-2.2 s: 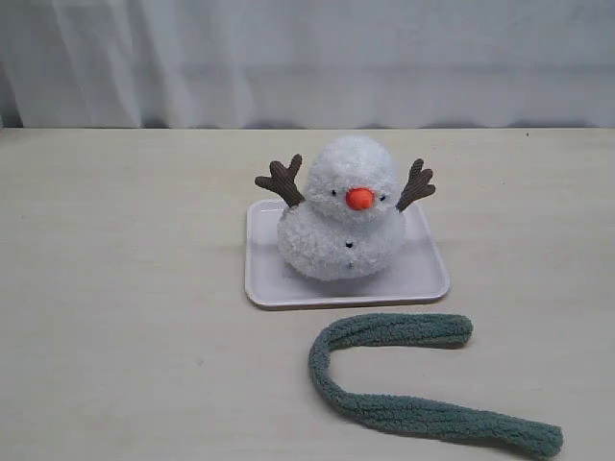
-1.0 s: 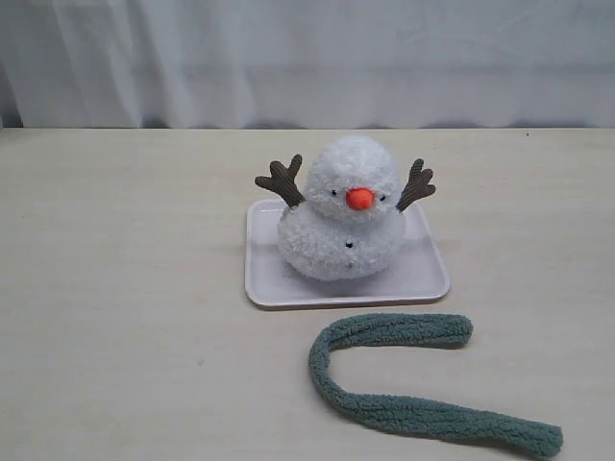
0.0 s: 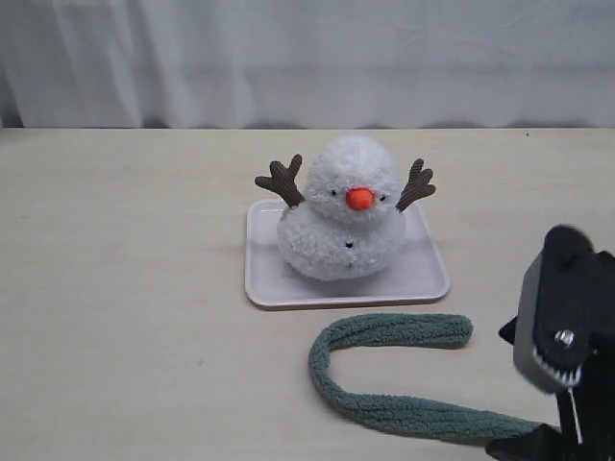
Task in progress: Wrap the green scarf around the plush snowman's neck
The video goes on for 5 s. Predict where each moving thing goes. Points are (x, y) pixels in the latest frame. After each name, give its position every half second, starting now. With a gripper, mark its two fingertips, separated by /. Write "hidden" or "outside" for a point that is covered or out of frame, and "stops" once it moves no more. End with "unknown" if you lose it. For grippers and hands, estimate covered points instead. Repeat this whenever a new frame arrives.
green fuzzy scarf: (423, 384) (423, 384) (423, 384) (411, 375) (344, 334) (284, 272) (322, 221) (322, 181) (322, 139) (327, 154) (342, 182)
robot's right gripper: (495, 449)/(510, 342) outside/(474, 389) outside/(472, 385) (468, 432)/(468, 423) (337, 315)/(337, 308) (256, 132)/(257, 123) (354, 61)/(355, 54) (352, 34)/(354, 29) (331, 0)/outside (377, 28)/(380, 25) (408, 113)/(411, 110)

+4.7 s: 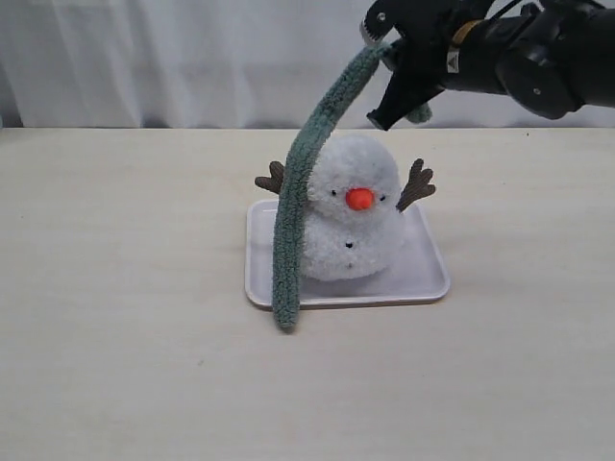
green fuzzy scarf: (332, 168) (348, 192) (355, 205) (357, 210) (357, 211) (354, 212) (342, 213) stops
robot's right gripper: (390, 67)/(392, 63) (420, 132)/(423, 130) (418, 172)/(421, 171) (421, 203)/(424, 201) (414, 232)/(417, 230) (410, 238)/(414, 236) (389, 265)/(413, 253) (401, 255)/(433, 238) (387, 187)/(422, 171) (283, 232)/(312, 192) (256, 237)/(298, 200)

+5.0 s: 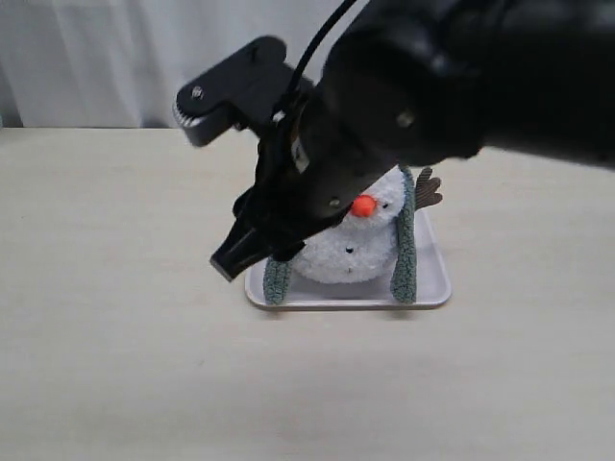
robot's right gripper: (256, 237)/(298, 200) (241, 243)/(289, 220) (241, 216)/(286, 195) (327, 149)/(335, 146) (314, 146)/(317, 144) (315, 167)/(318, 165) (315, 175)/(317, 173) (291, 157)/(294, 155) (285, 188)/(288, 186) (305, 214)/(308, 212) (259, 232)/(273, 225)

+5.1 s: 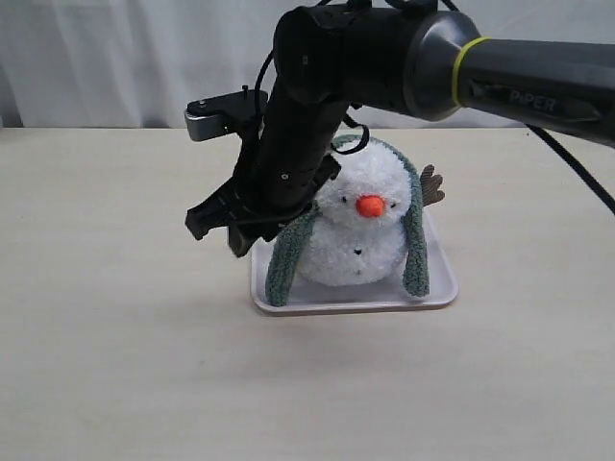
green fuzzy scarf: (348, 215) (348, 215) (348, 215) (349, 215) (350, 214) (351, 214) (351, 214) (359, 215) (367, 216) (371, 216) (371, 220)
robot's right gripper: (233, 252)/(264, 238) (254, 316)/(307, 298) (249, 296)/(299, 275) (262, 280)/(313, 271) (243, 273)/(294, 265) (256, 274)/(306, 267) (268, 280)/(282, 277) (308, 288)/(311, 286) (355, 294)/(359, 291) (385, 296)/(388, 293) (376, 308)/(379, 305)

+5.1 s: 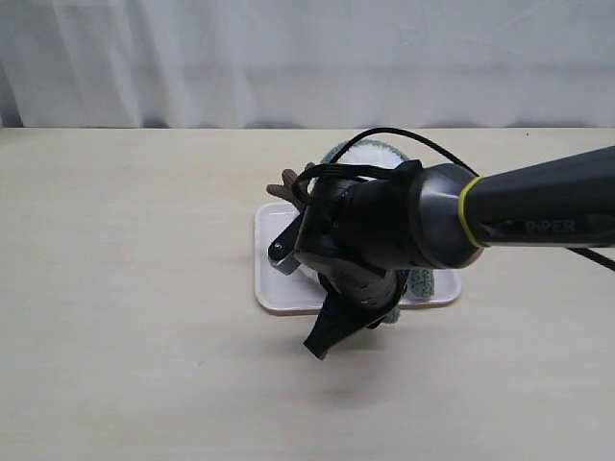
robot's right gripper: (375, 310)/(381, 303) (375, 325)/(409, 285) (323, 274)/(342, 248) (323, 157)/(327, 155) (330, 157)/(333, 155) (318, 152)/(321, 151) (320, 173)/(323, 172) (319, 186)/(322, 184) (320, 137)/(323, 135) (323, 160)/(326, 158) (326, 171)/(329, 169)

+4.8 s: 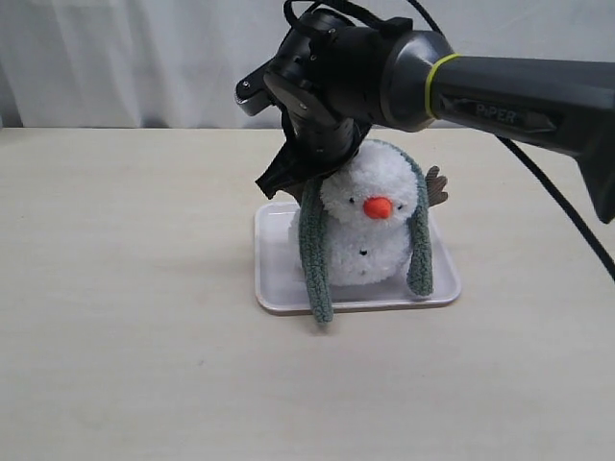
robot's right gripper: (326, 169)/(329, 166) (325, 175)/(328, 173) (335, 141)/(338, 138) (335, 158)/(338, 156) (329, 173)/(332, 171) (329, 155)/(332, 153) (292, 150)/(315, 137) (294, 298)/(340, 275) (273, 294)/(318, 275) (276, 314)/(320, 295) (280, 304)/(324, 287)

